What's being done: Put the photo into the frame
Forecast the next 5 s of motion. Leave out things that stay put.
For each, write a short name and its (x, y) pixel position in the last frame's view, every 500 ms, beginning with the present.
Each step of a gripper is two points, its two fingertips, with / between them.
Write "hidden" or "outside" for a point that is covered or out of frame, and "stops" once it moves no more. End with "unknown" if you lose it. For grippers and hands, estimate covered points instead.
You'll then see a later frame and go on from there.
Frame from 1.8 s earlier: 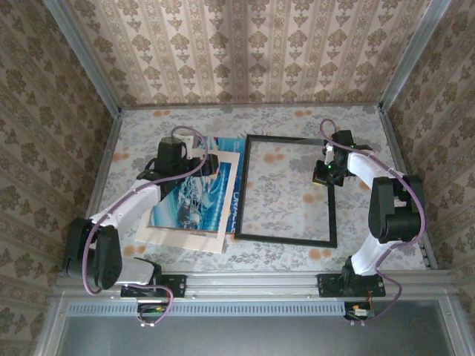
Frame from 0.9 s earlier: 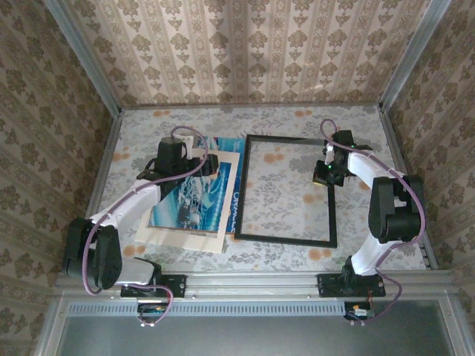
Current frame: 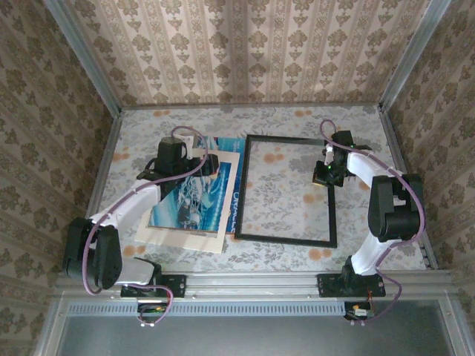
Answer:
robot's left gripper: (194, 160)/(215, 160) (194, 160)/(215, 160) (194, 160)/(215, 160) (194, 160)/(215, 160) (194, 160)/(215, 160) (195, 161)/(216, 161) (195, 161)/(216, 161) (195, 162)/(216, 162) (187, 162)/(209, 160) (149, 171)/(169, 160) (140, 174)/(159, 162)
robot's right gripper: (315, 182)/(315, 182) (315, 182)/(315, 182) (315, 183)/(315, 183) (313, 183)/(313, 183) (311, 181)/(315, 183) (310, 182)/(321, 185) (313, 180)/(327, 186) (318, 172)/(336, 177) (277, 182)/(296, 181) (213, 194)/(230, 191) (221, 193)/(237, 191)

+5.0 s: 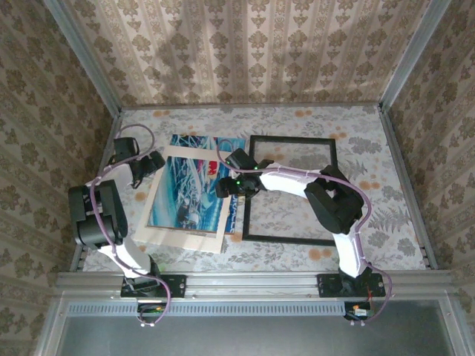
cream mat border: (190, 197) (190, 197) (189, 197) (189, 194) (189, 192) (188, 191) (188, 191) (196, 175) (195, 166) (186, 160) (185, 156)
robot's left gripper: (140, 174)/(159, 162) (147, 178)/(164, 169) (150, 178)/(165, 171) (154, 177)/(167, 171) (156, 177)/(167, 172) (158, 174)/(164, 173) (159, 174)/(163, 173) (161, 172)/(162, 172) (162, 166)/(162, 166) (174, 163)/(174, 163) (178, 158)/(179, 158)
robot's right gripper: (220, 193)/(237, 191) (216, 193)/(232, 193) (216, 191)/(231, 194) (213, 188)/(227, 192) (213, 188)/(227, 192) (213, 188)/(227, 192) (212, 187)/(227, 192) (212, 180)/(229, 184) (228, 166)/(247, 165) (233, 149)/(251, 150) (231, 145)/(248, 148)

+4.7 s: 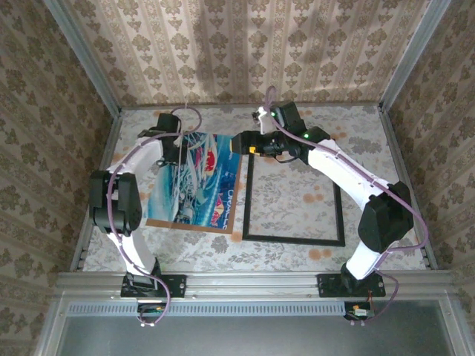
cream mat border: (180, 157) (189, 155) (192, 158) (192, 158) (196, 157) (212, 158) (231, 159) (274, 167) (289, 183) (296, 184) (295, 184)
robot's left gripper: (177, 161)/(177, 161) (179, 160)/(179, 161) (177, 161)/(177, 161) (177, 159)/(177, 159) (177, 159)/(177, 159) (175, 158)/(181, 160) (181, 153)/(195, 155) (181, 146)/(197, 147) stops
robot's right gripper: (232, 147)/(249, 149) (231, 142)/(247, 145) (209, 138)/(225, 140) (198, 143)/(211, 144) (208, 141)/(210, 141) (228, 147)/(228, 147) (255, 142)/(255, 142) (311, 161)/(311, 161) (325, 179)/(325, 179) (333, 180)/(333, 180) (333, 181)/(333, 181)

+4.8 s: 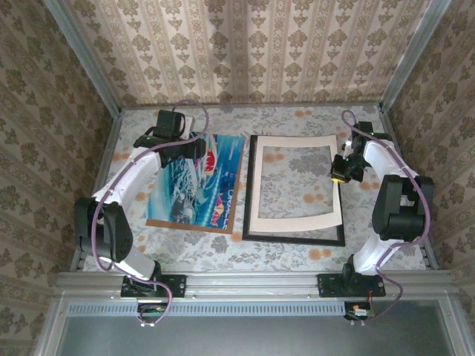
robot's left gripper: (184, 146)/(201, 148) (185, 146)/(201, 147) (186, 146)/(203, 148) (187, 147)/(204, 149) (187, 147)/(204, 149) (187, 148)/(204, 149) (165, 157)/(184, 155) (148, 166)/(165, 161) (156, 167)/(172, 161) (158, 165)/(173, 160) (158, 162)/(171, 157)
robot's right gripper: (334, 179)/(334, 179) (330, 181)/(330, 181) (332, 181)/(332, 181) (330, 176)/(331, 176) (325, 181)/(331, 183) (324, 181)/(339, 186) (269, 164)/(287, 164) (211, 180)/(228, 178) (211, 185)/(225, 184) stops

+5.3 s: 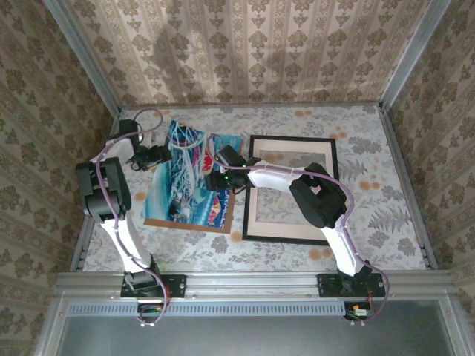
black picture frame: (293, 190) (293, 190) (293, 190) (293, 190) (293, 190) (293, 190) (295, 190) (297, 191) (300, 191) (302, 191) (305, 191)
cream mat border: (293, 189) (293, 189) (293, 189) (293, 189) (293, 189) (293, 189) (295, 189) (297, 190) (300, 190) (302, 190) (305, 191)
robot's left gripper: (158, 164)/(170, 159) (159, 164)/(168, 161) (161, 160)/(168, 158) (162, 159)/(167, 158) (163, 159)/(167, 157) (162, 163)/(166, 162) (160, 167)/(166, 165) (169, 162)/(179, 159) (175, 159)/(185, 156) stops
robot's right gripper: (210, 185)/(224, 184) (209, 185)/(223, 183) (208, 185)/(223, 183) (208, 185)/(222, 183) (208, 185)/(222, 182) (212, 180)/(227, 179) (214, 172)/(228, 170) (225, 180)/(241, 179) (232, 177)/(249, 178) (229, 167)/(241, 173) (231, 165)/(238, 170)

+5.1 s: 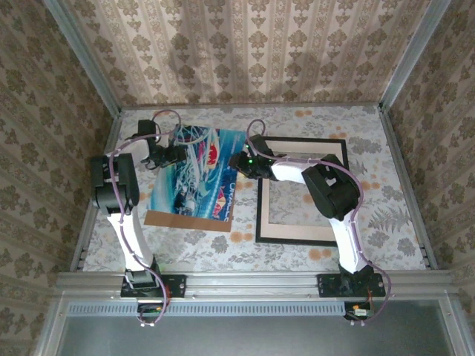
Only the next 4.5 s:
blue racing photo: (200, 172) (200, 172) (200, 171) (213, 156) (219, 152) (218, 152) (223, 151) (234, 148) (253, 137) (255, 149)
robot's left gripper: (176, 162)/(185, 158) (177, 162)/(185, 159) (176, 161)/(186, 158) (205, 146)/(225, 150) (223, 162)/(243, 172) (225, 165)/(236, 174) (226, 168)/(231, 171) (224, 167)/(224, 168) (237, 135)/(237, 135) (216, 149)/(217, 149)
robot's right gripper: (231, 164)/(238, 169) (228, 161)/(233, 164) (234, 162)/(234, 162) (240, 137)/(240, 137) (238, 134)/(238, 134) (236, 131)/(236, 131) (235, 136)/(235, 136) (233, 130)/(241, 138) (301, 77)/(313, 93) (297, 129)/(314, 141)

